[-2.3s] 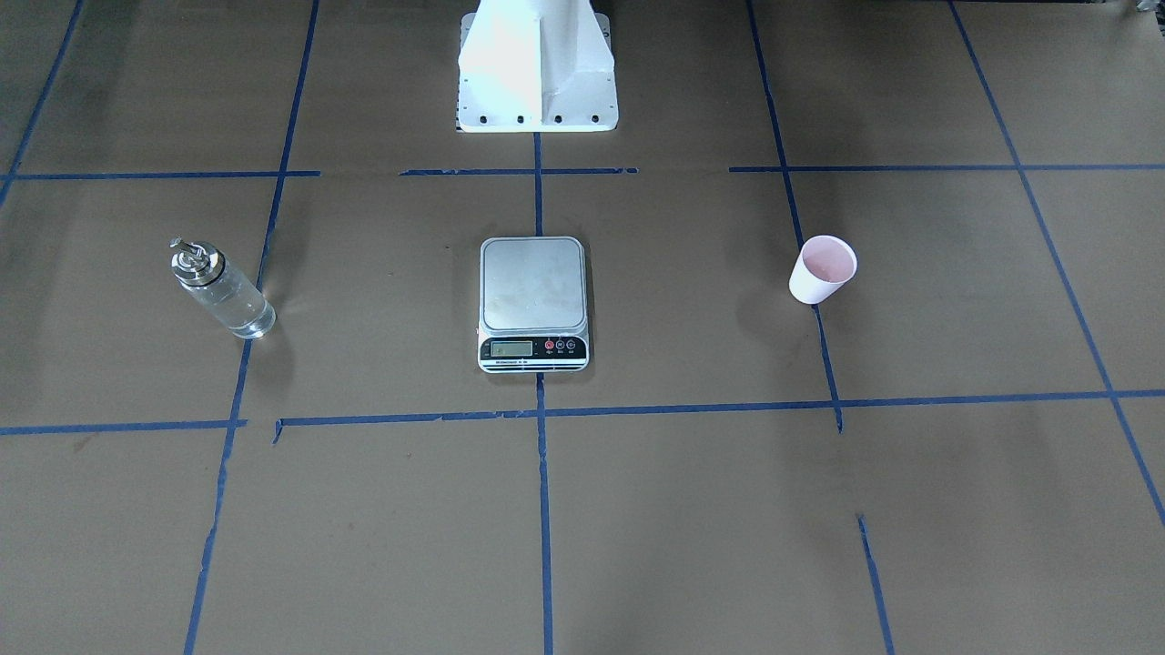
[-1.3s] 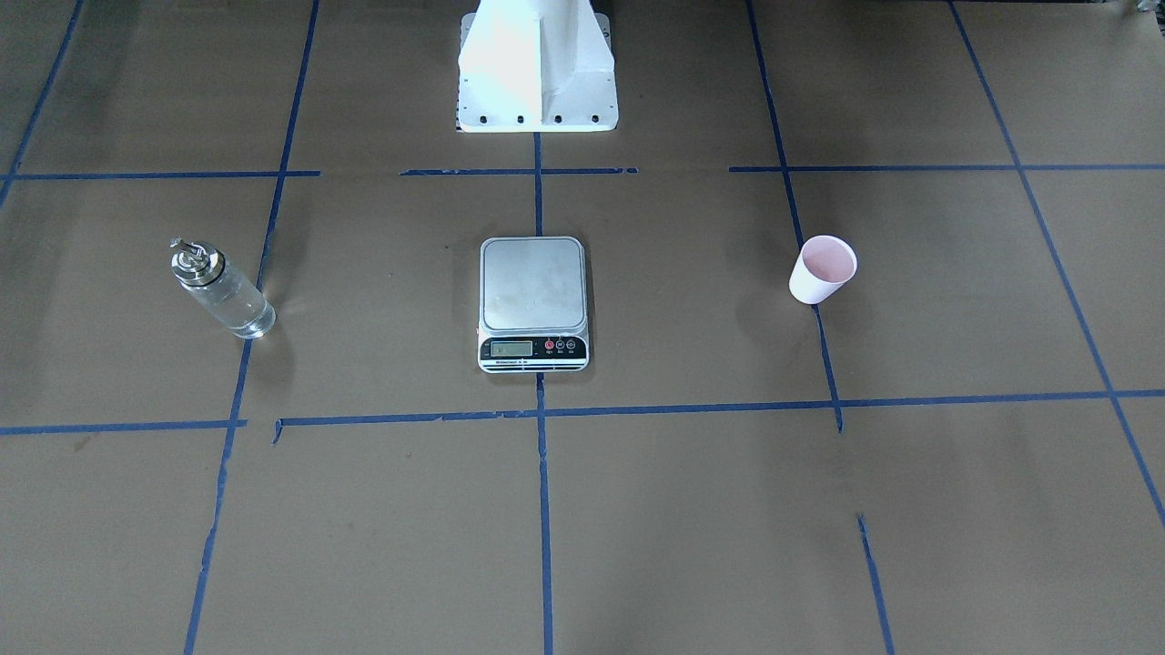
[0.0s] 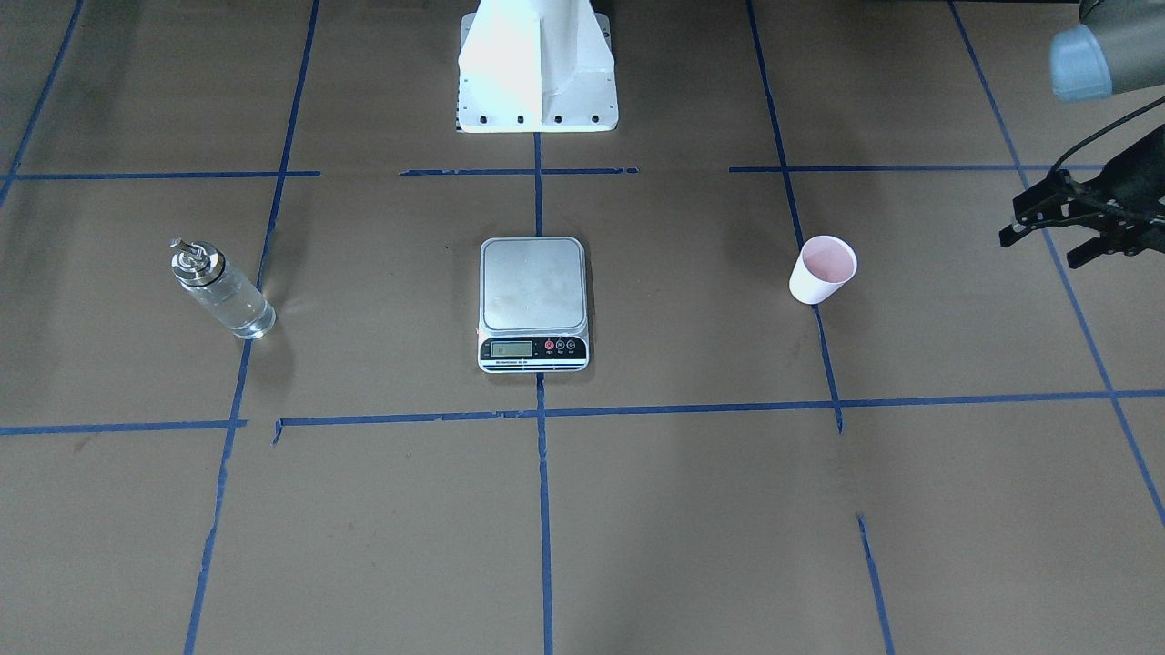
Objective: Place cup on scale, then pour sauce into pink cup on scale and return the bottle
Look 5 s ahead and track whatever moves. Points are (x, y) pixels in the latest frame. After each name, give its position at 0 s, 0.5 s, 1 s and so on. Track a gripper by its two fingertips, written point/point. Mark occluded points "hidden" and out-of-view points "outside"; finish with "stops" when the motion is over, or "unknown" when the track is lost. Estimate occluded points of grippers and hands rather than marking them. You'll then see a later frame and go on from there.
pink cup: (823, 269) (823, 269) (817, 270) (799, 273) (781, 276) (710, 274) (622, 270) (534, 266) stops
robot's left gripper: (1071, 263)/(1006, 242) (956, 263)/(896, 254) (883, 273)/(826, 266) (864, 277)/(824, 273) (821, 277)/(819, 277) (685, 264)/(683, 264) (583, 259)/(581, 259) (557, 261)/(554, 261) (556, 271)/(550, 271) (575, 267)/(539, 269) (615, 271)/(579, 274)

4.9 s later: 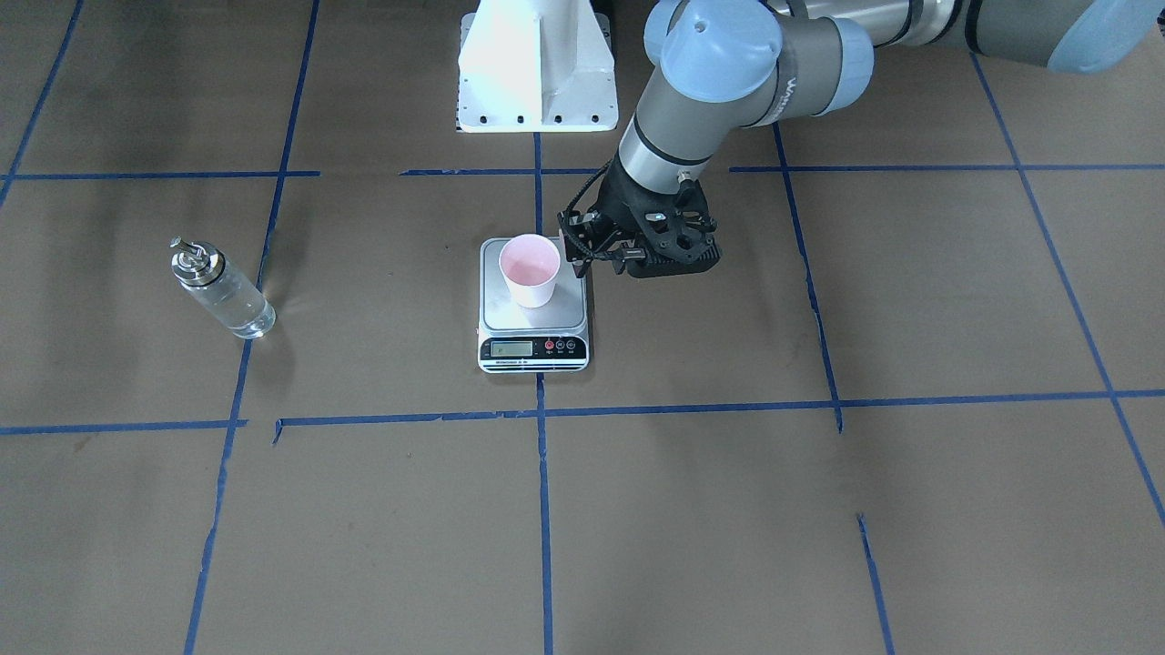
robot's left gripper: (612, 271)/(576, 274) (628, 273)/(592, 276) (636, 276)/(598, 280) (710, 289)/(664, 292) (765, 292)/(700, 294) (769, 292)/(700, 294) (768, 282)/(699, 283) (771, 273)/(701, 275) (774, 258)/(703, 260) stops
robot's right gripper: outside (135, 209)/(66, 234) (208, 194)/(136, 211) (233, 224)/(160, 231) (247, 248)/(177, 249) (241, 263)/(170, 262) (252, 268)/(181, 267) (260, 273)/(188, 274) (260, 280)/(191, 286) (281, 281)/(212, 289) (273, 286)/(204, 294)

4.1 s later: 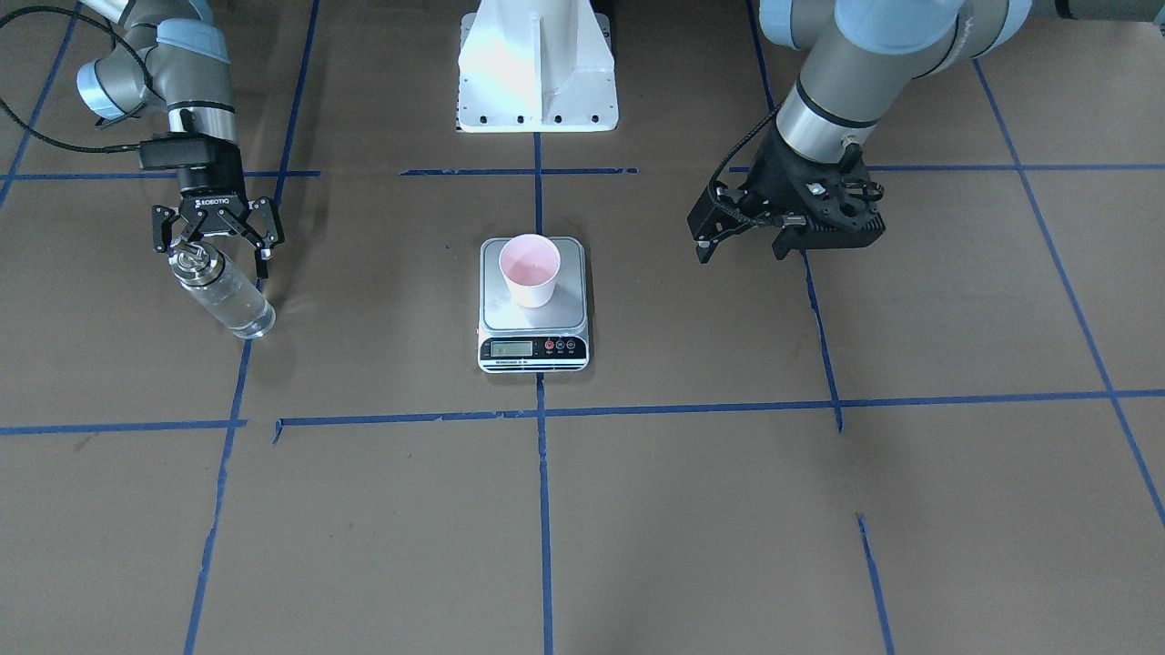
clear bottle with metal spout: (224, 289) (225, 290) (226, 292) (227, 293) (226, 296) (240, 300) (260, 304) (304, 300) (348, 297) (392, 293) (397, 287)
robot's left gripper: (773, 257)/(703, 259) (773, 256)/(702, 259) (774, 257)/(704, 260) (778, 260)/(707, 263) (776, 259)/(705, 263) (775, 259)/(704, 262) (776, 250)/(705, 252) (798, 241)/(727, 240) (821, 248)/(748, 246) (831, 252)/(758, 250) (829, 254)/(757, 252)
robot's right gripper: (261, 280)/(192, 287) (282, 281)/(213, 290) (271, 288)/(201, 296) (267, 305)/(197, 312) (264, 318)/(198, 323) (260, 325)/(209, 329) (292, 334)/(237, 338) (347, 345)/(293, 344) (393, 331)/(350, 320) (407, 323)/(376, 307) (403, 319)/(385, 299)

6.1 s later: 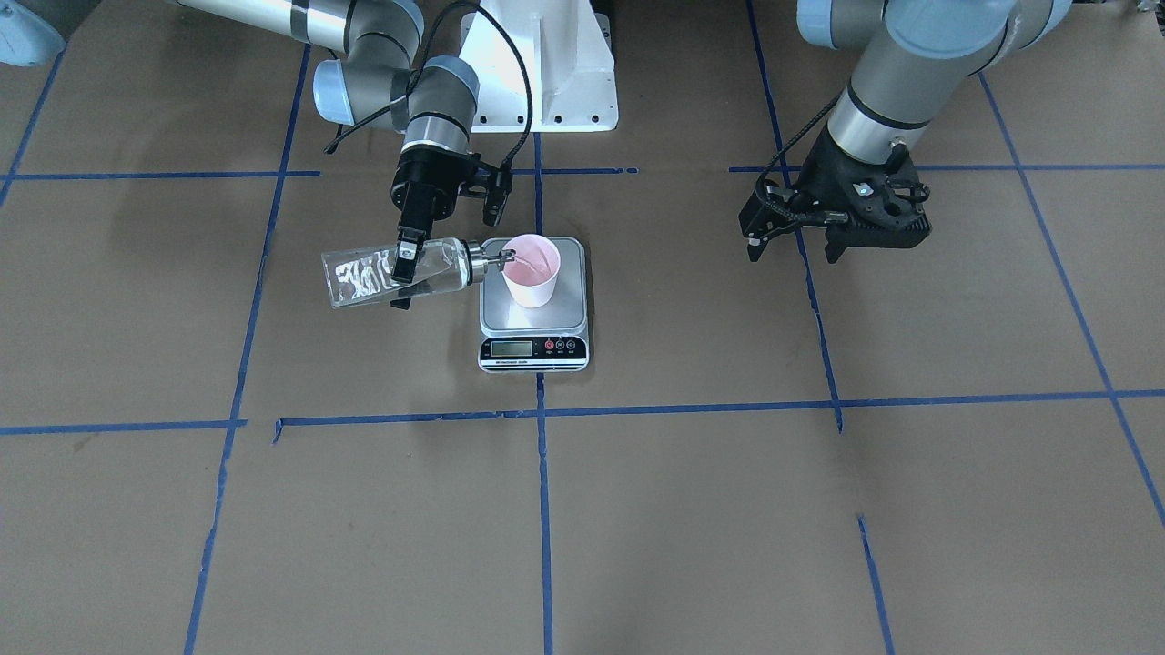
clear bottle with metal spout: (404, 273) (403, 270) (403, 267) (404, 269) (406, 276) (381, 283) (326, 287) (280, 287) (239, 287) (247, 278) (251, 273)
robot's right gripper: (402, 304)/(405, 280) (401, 299)/(408, 275) (408, 293)/(409, 267) (412, 303)/(394, 279) (434, 308)/(395, 293) (426, 307)/(378, 301) (351, 316)/(298, 317) (268, 321)/(216, 321) (268, 314)/(218, 315) (277, 303)/(227, 303) (280, 299)/(230, 299)

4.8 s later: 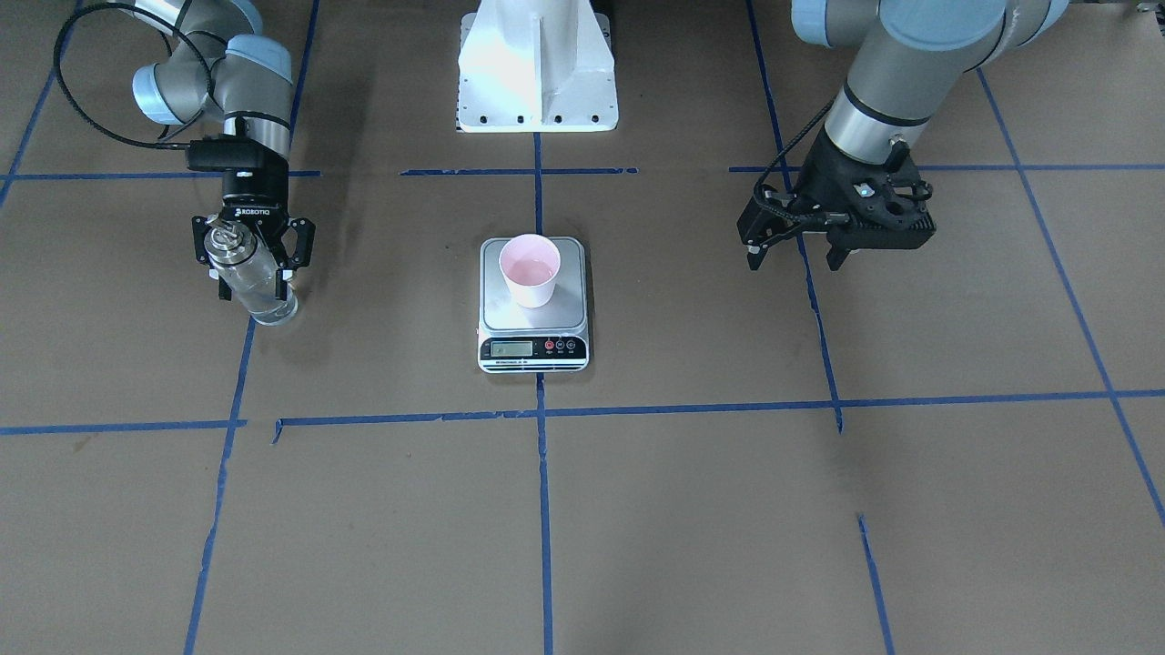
robot's left gripper: (828, 268)/(754, 267) (828, 268)/(754, 267) (827, 268)/(753, 267) (828, 269)/(754, 268) (830, 270)/(756, 269) (831, 271)/(757, 271) (834, 280)/(759, 277) (887, 296)/(806, 286) (979, 304)/(894, 286) (1136, 298)/(1051, 274) outside
robot's right gripper: (279, 301)/(229, 301) (281, 298)/(231, 298) (287, 290)/(216, 290) (288, 268)/(218, 270) (284, 248)/(215, 252) (264, 232)/(196, 237) (199, 227)/(128, 232) (183, 233)/(112, 237) (149, 249)/(75, 253) (59, 277)/outside outside

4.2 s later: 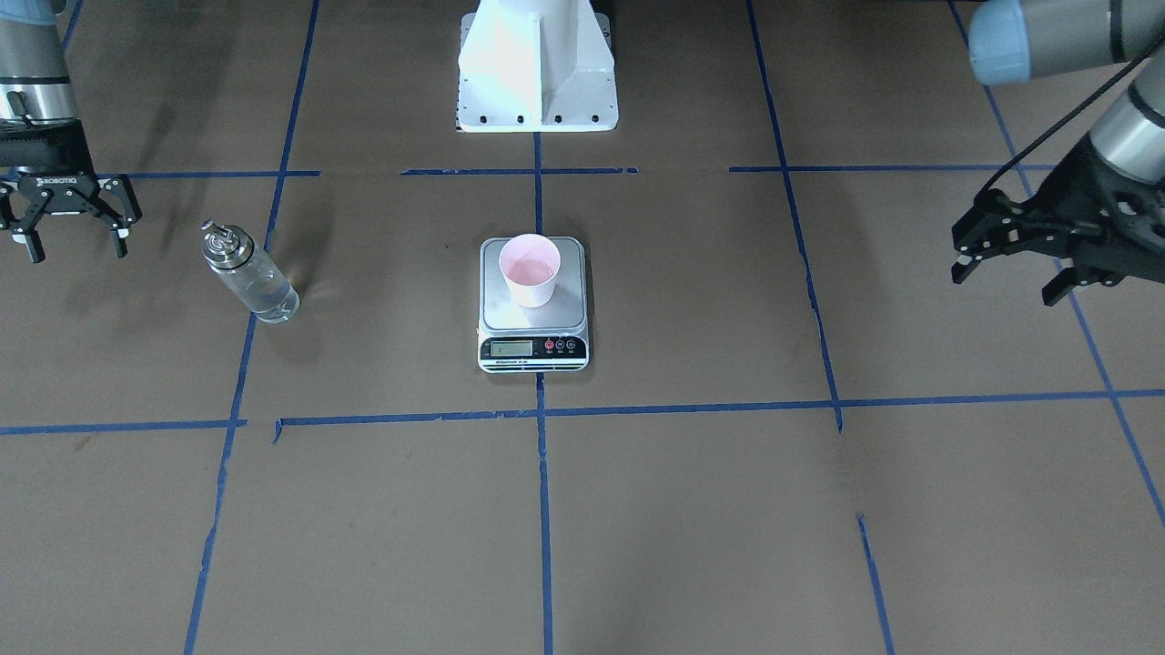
robot's left gripper: (1046, 301)/(961, 280) outside/(1129, 292) outside outside outside outside outside outside outside stops
robot's right gripper: (117, 258)/(39, 264) outside outside outside outside outside outside outside outside outside outside

